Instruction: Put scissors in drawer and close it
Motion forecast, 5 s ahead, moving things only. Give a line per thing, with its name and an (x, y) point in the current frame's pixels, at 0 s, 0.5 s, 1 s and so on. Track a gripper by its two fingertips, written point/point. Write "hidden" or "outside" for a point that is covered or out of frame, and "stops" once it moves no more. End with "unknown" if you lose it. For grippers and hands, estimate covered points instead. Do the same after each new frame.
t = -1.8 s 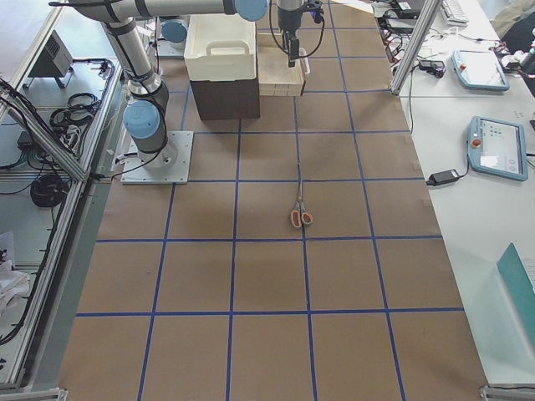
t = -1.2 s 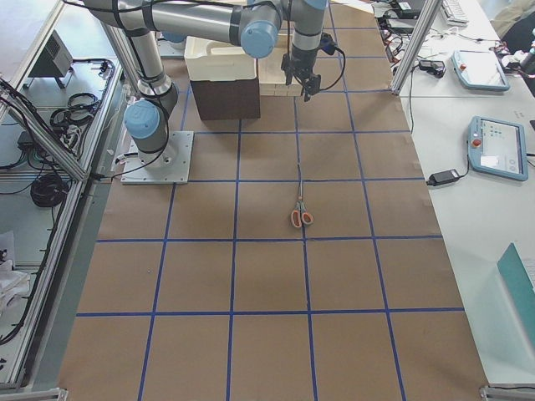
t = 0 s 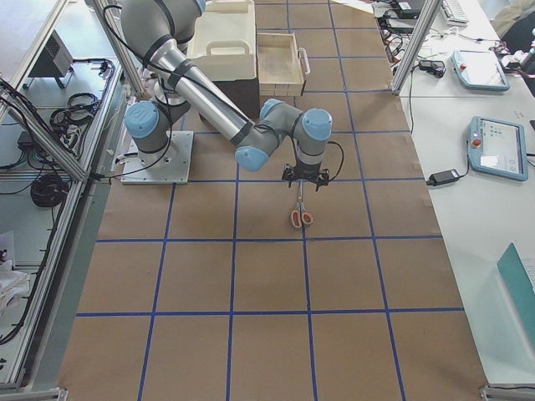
orange-handled scissors: (301, 209) (301, 209) (301, 209) (301, 209) (301, 209) (301, 209) (304, 202) (310, 174) (317, 146) (318, 117) (301, 83)
left gripper: (317, 190)/(290, 187) (315, 200)/(289, 199) (314, 203)/(289, 202) (313, 206)/(290, 205) (312, 208)/(292, 207) (308, 208)/(295, 208) (307, 202)/(300, 201) (314, 174)/(307, 173) (321, 146)/(315, 145) (322, 116)/(316, 116) (304, 83)/(298, 83)

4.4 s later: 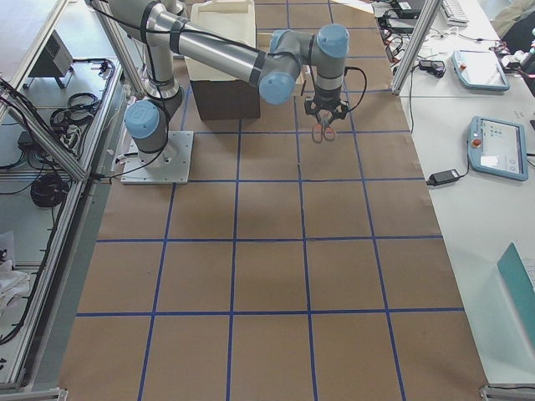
orange-handled scissors: (323, 124) (305, 91) (288, 58) (282, 55) (279, 60) (277, 63) stops
left gripper: (326, 124)/(320, 124) (308, 91)/(303, 90) (291, 57)/(285, 57) (285, 55)/(280, 55) (283, 59)/(277, 59) (281, 62)/(275, 62) (280, 63)/(274, 63) (280, 64)/(273, 63) (288, 57)/(275, 55) (297, 48)/(276, 46) (302, 47)/(279, 41)

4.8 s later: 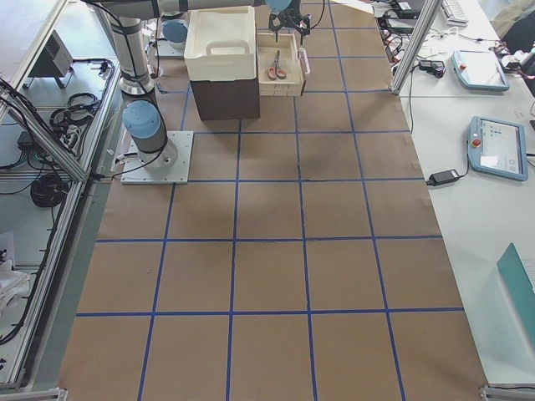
orange-handled scissors: (277, 67) (277, 67) (277, 67) (277, 67) (277, 67) (277, 67) (277, 67) (273, 67) (267, 66) (262, 66) hidden
wooden drawer with white handle: (281, 64) (281, 64) (281, 64) (281, 64) (281, 64) (281, 64) (281, 64) (277, 64) (271, 64) (265, 64) (259, 64)
left gripper: (302, 43)/(277, 40) (301, 52)/(282, 42) (298, 58)/(286, 45) (291, 60)/(288, 50) (289, 60)/(289, 51) (288, 59)/(288, 50) (286, 58)/(286, 49) (285, 58)/(285, 49) stops
right gripper: outside outside outside (328, 53)/(323, 40) (323, 58)/(318, 46) (316, 66)/(311, 54) (312, 66)/(307, 53) (307, 64)/(302, 52) (302, 63)/(297, 50) (296, 61)/(291, 48) (291, 62)/(286, 50)

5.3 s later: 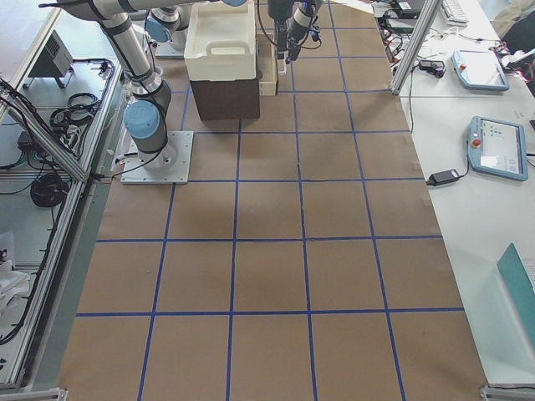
wooden drawer with white handle: (255, 64) (250, 64) (247, 64) (246, 64) (245, 64) (244, 64) (239, 64) stops
right gripper: (288, 63)/(283, 51) (282, 65)/(278, 52) (280, 66)/(276, 53) (279, 66)/(275, 53) (279, 65)/(275, 52) (275, 63)/(271, 47) (271, 61)/(266, 44) (271, 60)/(266, 42) (273, 59)/(268, 41) outside outside

